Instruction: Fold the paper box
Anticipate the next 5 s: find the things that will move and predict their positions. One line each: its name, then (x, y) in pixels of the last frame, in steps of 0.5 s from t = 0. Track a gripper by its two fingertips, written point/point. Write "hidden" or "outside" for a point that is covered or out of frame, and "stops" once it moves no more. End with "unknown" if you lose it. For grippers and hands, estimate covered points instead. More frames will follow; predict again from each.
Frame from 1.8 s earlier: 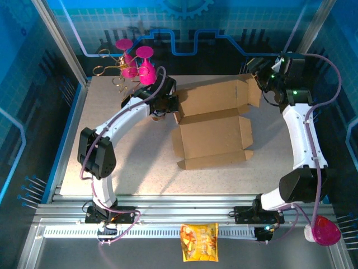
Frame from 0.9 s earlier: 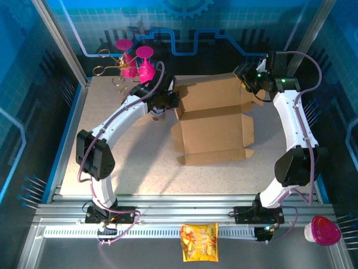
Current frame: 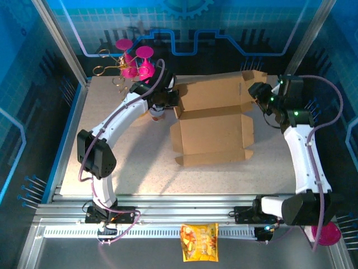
brown cardboard box: (215, 118) (215, 117) (216, 116) (216, 115) (214, 116) (212, 116) (212, 116) (211, 117) (211, 117) (208, 120) (206, 121)
robot's right gripper: (251, 89)/(257, 97) (245, 104)/(252, 111) (246, 100)/(252, 106) (246, 106)/(253, 112) (235, 97)/(240, 102) (230, 100)/(235, 104) (263, 82)/(272, 87) (257, 87)/(263, 89) (255, 89)/(255, 89) (242, 95)/(243, 95) (232, 94)/(233, 94)

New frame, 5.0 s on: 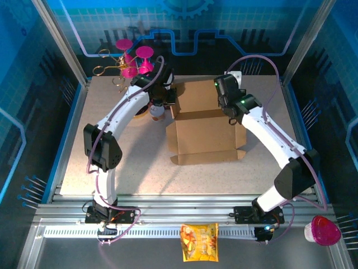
brown cardboard box: (206, 121) (206, 112) (213, 108) (212, 108) (211, 108) (211, 108) (211, 109) (211, 109) (213, 108) (211, 112) (210, 118)
robot's right gripper: (232, 94)/(233, 94) (223, 84)/(234, 84) (265, 63)/(273, 66) (256, 72)/(258, 73) (243, 77)/(246, 78) (239, 79)/(245, 78) (229, 79)/(239, 76) (231, 79)/(238, 76) (239, 74)/(240, 73) (240, 78)/(241, 77) (237, 81)/(238, 80)

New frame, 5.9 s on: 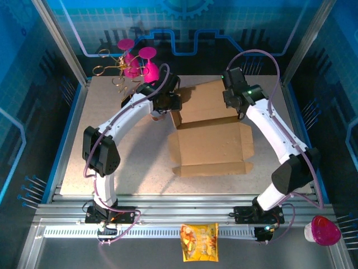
brown cardboard box: (209, 128) (212, 128) (211, 127) (210, 127) (210, 128) (209, 128) (216, 127) (224, 123) (226, 119) (224, 120) (222, 120)
robot's left gripper: (170, 107)/(178, 106) (167, 109)/(179, 108) (173, 107)/(178, 107) (172, 105)/(176, 105) (171, 110)/(181, 109) (175, 110)/(175, 109) (169, 105)/(180, 102) (175, 137)/(187, 127) (191, 151)/(200, 139) (199, 143)/(201, 141) (194, 129)/(194, 128)
robot's right gripper: (237, 96)/(238, 95) (241, 97)/(242, 96) (240, 97)/(241, 97) (240, 97)/(241, 97) (240, 98)/(241, 98) (239, 98)/(240, 98) (246, 99)/(247, 99) (268, 113)/(269, 113) (266, 122)/(266, 123) (263, 126)/(264, 127) (251, 122)/(263, 131)

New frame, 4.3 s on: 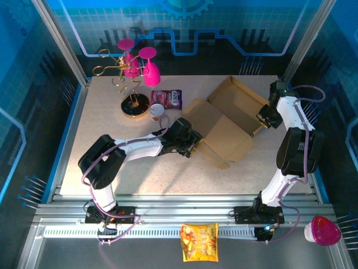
brown cardboard box: (225, 120) (223, 120) (213, 118) (202, 125) (197, 130) (196, 127) stops
robot's left gripper: (194, 150)/(201, 141) (197, 138)/(197, 137) (182, 116)/(183, 116) (175, 112)/(175, 113) (174, 110)/(175, 111) (174, 108)/(175, 109) (176, 106)/(176, 106) (130, 102)/(144, 104) (138, 136)/(148, 135) (150, 127)/(160, 128) (162, 119)/(163, 120)
robot's right gripper: (264, 125)/(265, 125) (258, 129)/(264, 134) (246, 103)/(258, 110) (223, 99)/(235, 91) (210, 95)/(216, 87) (210, 95)/(212, 92) (210, 94)/(211, 93) (219, 100)/(220, 100) (223, 101)/(224, 100) stops

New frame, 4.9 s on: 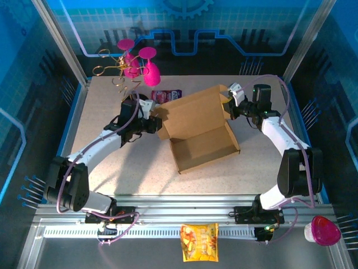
brown cardboard box: (197, 127) (199, 121) (200, 117) (203, 121) (208, 126) (213, 130) stops
robot's left gripper: (158, 121)/(162, 122) (165, 111)/(165, 111) (168, 104)/(168, 104) (171, 110)/(172, 110) (177, 116)/(178, 116) (182, 119)/(183, 119) (184, 120)/(185, 120) (185, 120)/(185, 120) (185, 120)/(185, 120) (176, 127)/(186, 129) (155, 130)/(165, 127)
robot's right gripper: (222, 103)/(222, 103) (223, 100)/(224, 100) (225, 99)/(226, 99) (225, 106)/(228, 106) (227, 112)/(236, 114) (234, 118)/(247, 123) (232, 119)/(240, 129) (222, 110)/(225, 123) (219, 112)/(220, 117) (220, 119)/(220, 120) (223, 139)/(223, 139)

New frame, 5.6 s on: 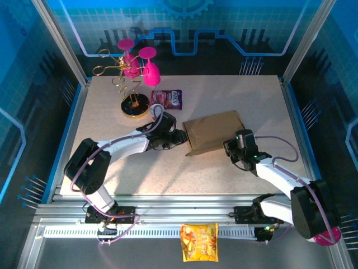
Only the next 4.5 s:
brown cardboard box: (214, 132) (214, 134) (214, 134) (216, 137) (210, 140) (206, 138) (202, 138) (199, 137) (196, 140) (194, 140)
robot's left gripper: (179, 142)/(185, 139) (185, 139)/(190, 137) (185, 140)/(189, 139) (188, 139)/(188, 139) (178, 140)/(179, 140) (175, 140)/(175, 140) (169, 139)/(172, 138) (145, 135)/(154, 124) (156, 146)/(161, 131) (165, 150)/(168, 134)
robot's right gripper: (225, 145)/(225, 145) (226, 144)/(230, 152) (236, 137)/(241, 145) (248, 121)/(257, 131) (232, 121)/(243, 128) (225, 127)/(232, 134) (220, 128)/(224, 134) (219, 130)/(222, 138) (217, 134)/(220, 143) (216, 135)/(218, 144)

